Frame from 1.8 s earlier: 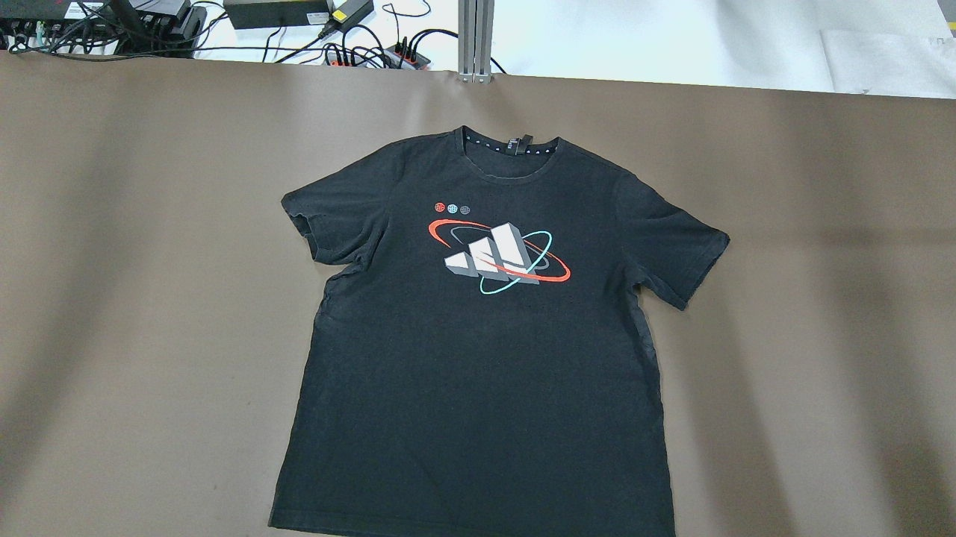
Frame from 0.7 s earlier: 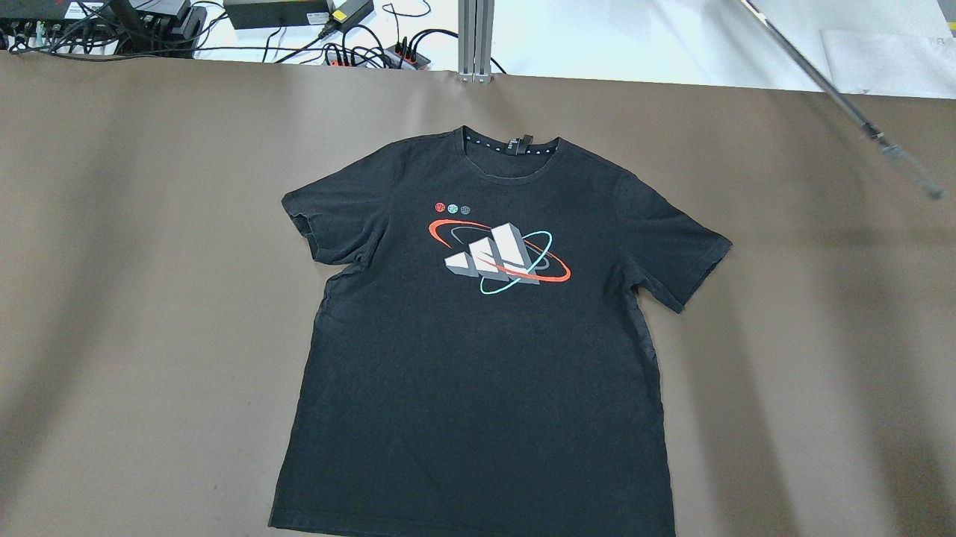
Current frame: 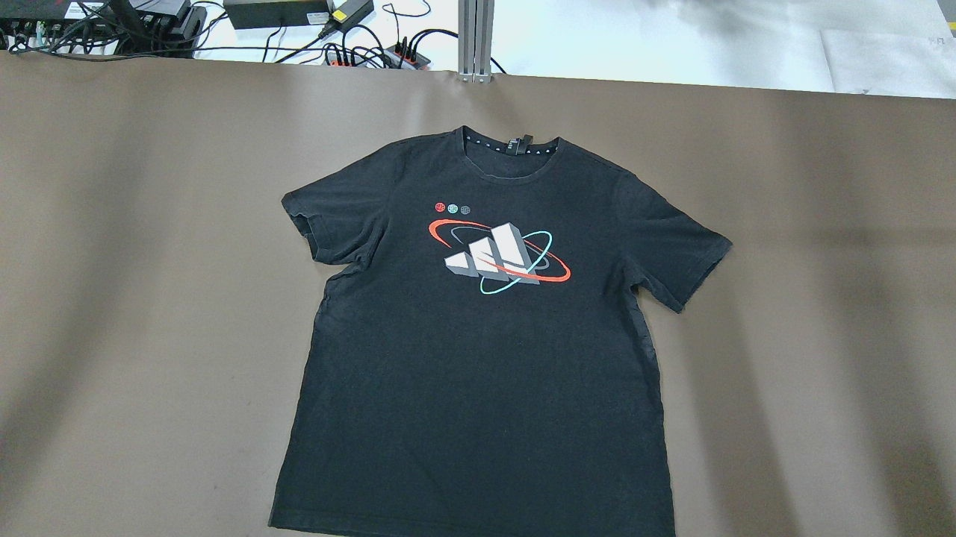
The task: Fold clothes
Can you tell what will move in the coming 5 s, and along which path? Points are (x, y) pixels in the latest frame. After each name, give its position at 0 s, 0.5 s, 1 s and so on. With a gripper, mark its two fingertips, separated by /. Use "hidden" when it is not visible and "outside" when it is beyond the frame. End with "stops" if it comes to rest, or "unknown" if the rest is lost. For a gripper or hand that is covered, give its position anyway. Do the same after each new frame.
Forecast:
robot's left gripper: outside outside outside (40, 111)/(102, 132) (140, 137)/(195, 145) (174, 144)/(228, 149) (205, 136)/(257, 139) (224, 132)/(276, 136) (231, 131)/(283, 135) stops
robot's right gripper: outside outside outside outside (867, 176)/(922, 160) (793, 189)/(842, 180) (744, 214)/(789, 207) (715, 225)/(758, 220) (708, 234)/(751, 231) (704, 244)/(746, 240) (706, 246)/(726, 245)

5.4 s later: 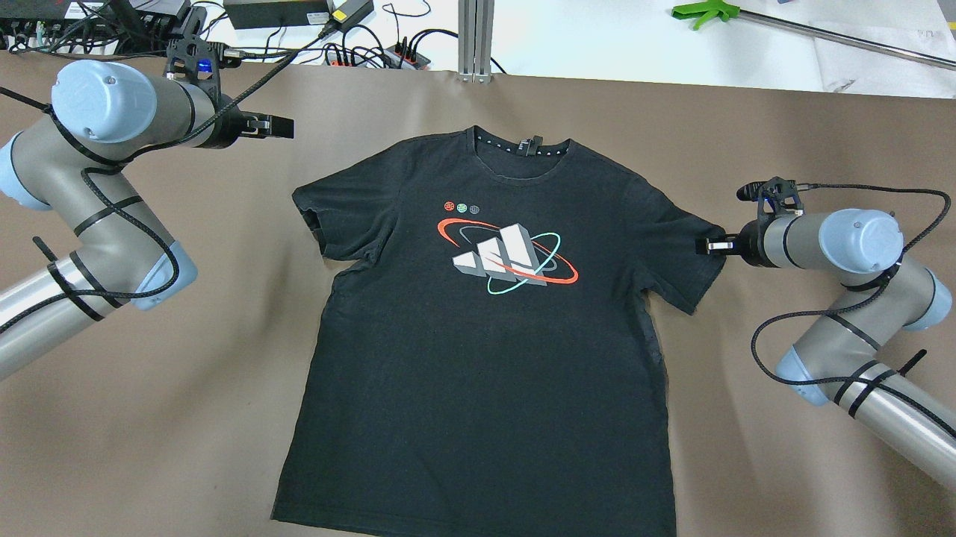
robot's left gripper: (237, 126)/(289, 131) (237, 125)/(289, 129) (235, 130)/(287, 134) (241, 127)/(292, 131) (245, 123)/(297, 127) (250, 123)/(301, 127) (276, 170)/(323, 177) (272, 189)/(318, 196) (285, 202)/(330, 208) (283, 209)/(327, 214) (301, 209)/(323, 211)
robot's right gripper: (707, 245)/(712, 245) (677, 217)/(683, 217) (613, 197)/(618, 197) (576, 177)/(581, 178) (567, 176)/(581, 177) (542, 167)/(589, 172) (543, 168)/(591, 172) (549, 172)/(598, 177) (552, 174)/(600, 179) stops

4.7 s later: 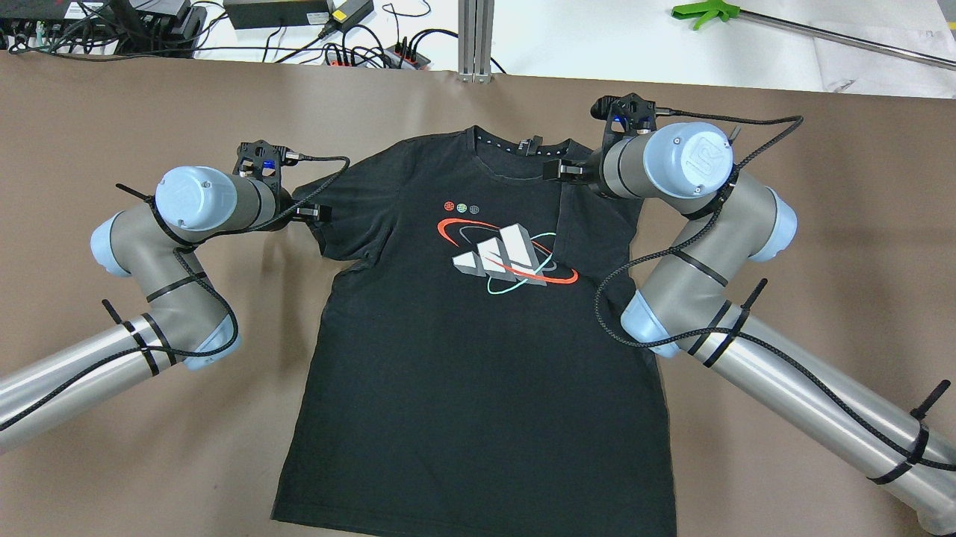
robot's left gripper: (283, 210)/(327, 215) (309, 209)/(319, 210) (324, 203)/(326, 203) (369, 191)/(370, 191) (442, 203)/(443, 203) (445, 221)/(476, 220) (438, 209)/(491, 206) (427, 178)/(479, 177) (412, 164)/(460, 164) (405, 150)/(453, 151) (405, 148)/(452, 148)
robot's right gripper: (554, 176)/(601, 180) (558, 179)/(606, 183) (561, 181)/(609, 185) (563, 181)/(611, 186) (567, 185)/(615, 189) stops

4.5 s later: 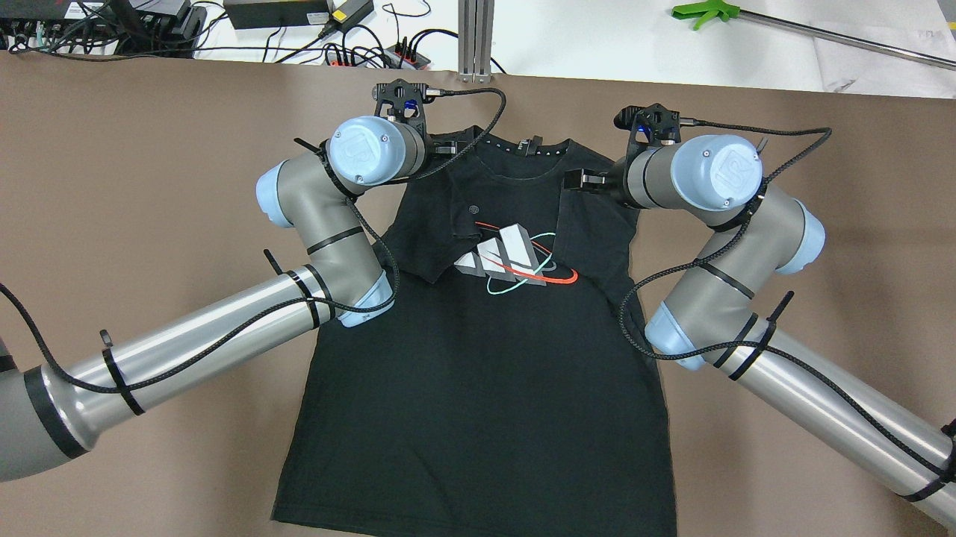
black graphic t-shirt: (488, 345) (488, 345) (488, 345) (487, 343) (484, 339) (480, 335) (474, 331) stops
robot's left gripper: (406, 150)/(454, 150) (404, 149)/(451, 149) (409, 147)/(455, 147) (425, 146)/(447, 146) (431, 139)/(432, 139) (402, 116)/(403, 116) (378, 110)/(379, 110) (366, 108)/(382, 108) (353, 92)/(402, 89) (312, 140)/(361, 128) (287, 225)/(334, 206)
robot's right gripper: (574, 184)/(622, 189) (574, 185)/(622, 190) (575, 185)/(623, 189) (575, 185)/(623, 190) (576, 186)/(624, 190) (576, 186)/(624, 190) (577, 186)/(625, 191) (574, 185)/(622, 189) (566, 189)/(614, 194) (598, 222)/(647, 229) (651, 281)/(700, 294)

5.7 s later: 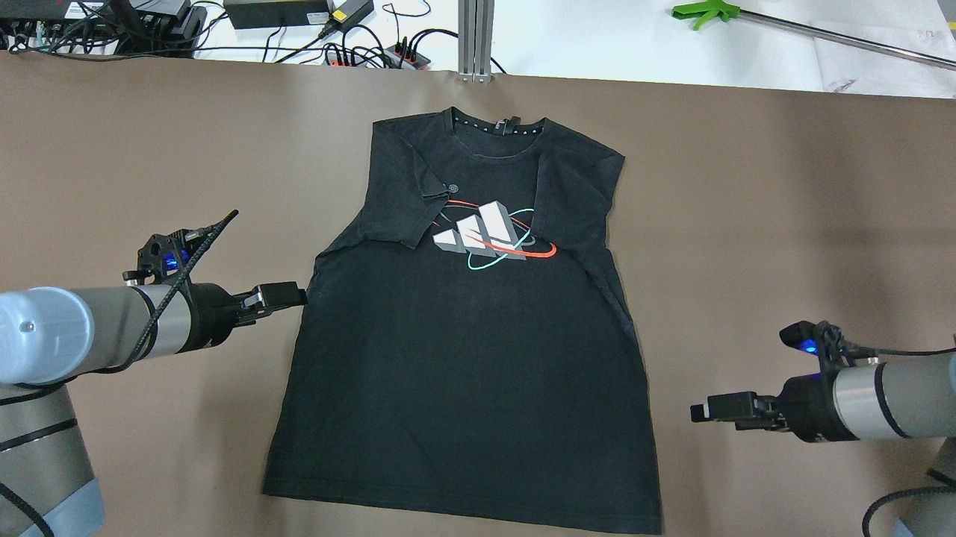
robot's left gripper: (257, 315)/(305, 297) (261, 321)/(308, 304) (262, 325)/(310, 309) (262, 325)/(310, 310) (261, 326)/(309, 310) (260, 326)/(308, 311) (250, 369)/(296, 357) (263, 432)/(310, 423) (254, 462)/(302, 456) (253, 468)/(301, 462) (267, 466)/(293, 463)
robot's right gripper: (692, 414)/(732, 423) (651, 485)/(693, 487) (633, 509)/(675, 508) (625, 508)/(667, 508) (632, 507)/(647, 506) (636, 508)/(637, 508) (631, 506)/(632, 506) (628, 503)/(629, 503) stops

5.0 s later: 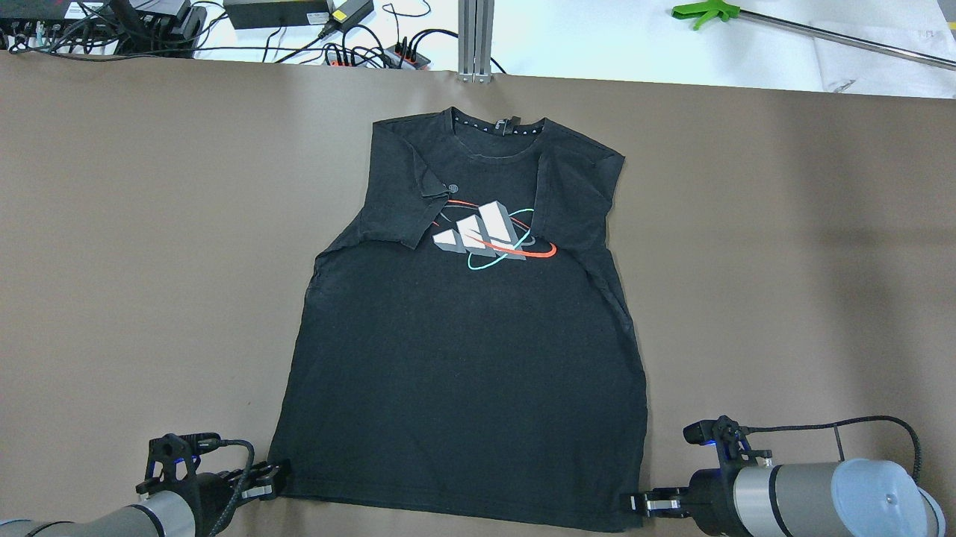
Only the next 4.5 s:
black graphic t-shirt: (472, 330) (474, 333) (476, 338) (483, 367) (488, 408) (481, 400) (478, 363) (474, 327) (473, 312) (472, 302)
robot's left gripper: (267, 466)/(293, 464) (285, 470)/(286, 470) (287, 470)/(289, 470) (279, 486)/(280, 486) outside (261, 473)/(262, 473) (272, 364)/(274, 363) (279, 283)/(281, 282) (299, 233)/(301, 232) (289, 221)/(291, 221)
robot's right gripper: (621, 501)/(622, 501) (622, 499)/(623, 499) (648, 470)/(649, 470) (700, 483)/(701, 483) outside (720, 424)/(720, 425) (678, 320)/(679, 321) (662, 263)/(662, 264) (655, 228)/(656, 228) (657, 218)/(658, 219)

